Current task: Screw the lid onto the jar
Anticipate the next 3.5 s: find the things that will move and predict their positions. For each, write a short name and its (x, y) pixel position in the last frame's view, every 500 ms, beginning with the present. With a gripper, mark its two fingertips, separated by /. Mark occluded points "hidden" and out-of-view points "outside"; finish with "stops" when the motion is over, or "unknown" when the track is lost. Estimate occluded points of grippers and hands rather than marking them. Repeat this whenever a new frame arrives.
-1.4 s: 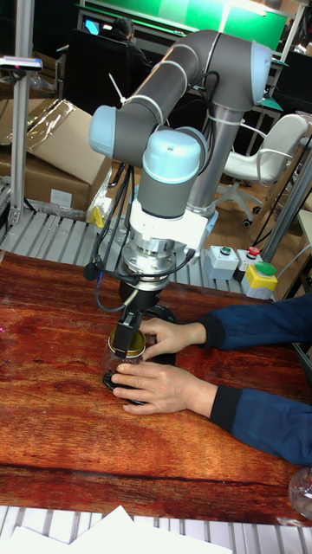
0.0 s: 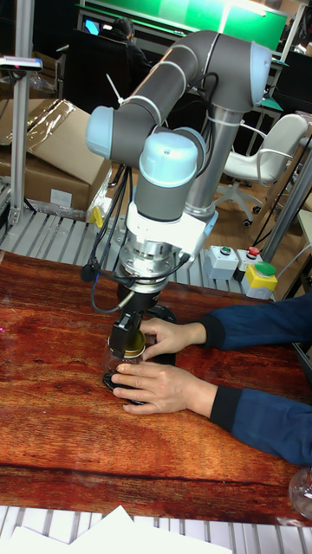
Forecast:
black robot gripper: (118, 358)/(136, 335) (117, 357)/(138, 336) (115, 356)/(139, 336) (113, 355)/(142, 338) (111, 354)/(146, 341) (110, 353)/(150, 343) (124, 346)/(158, 339) (138, 339)/(167, 334)

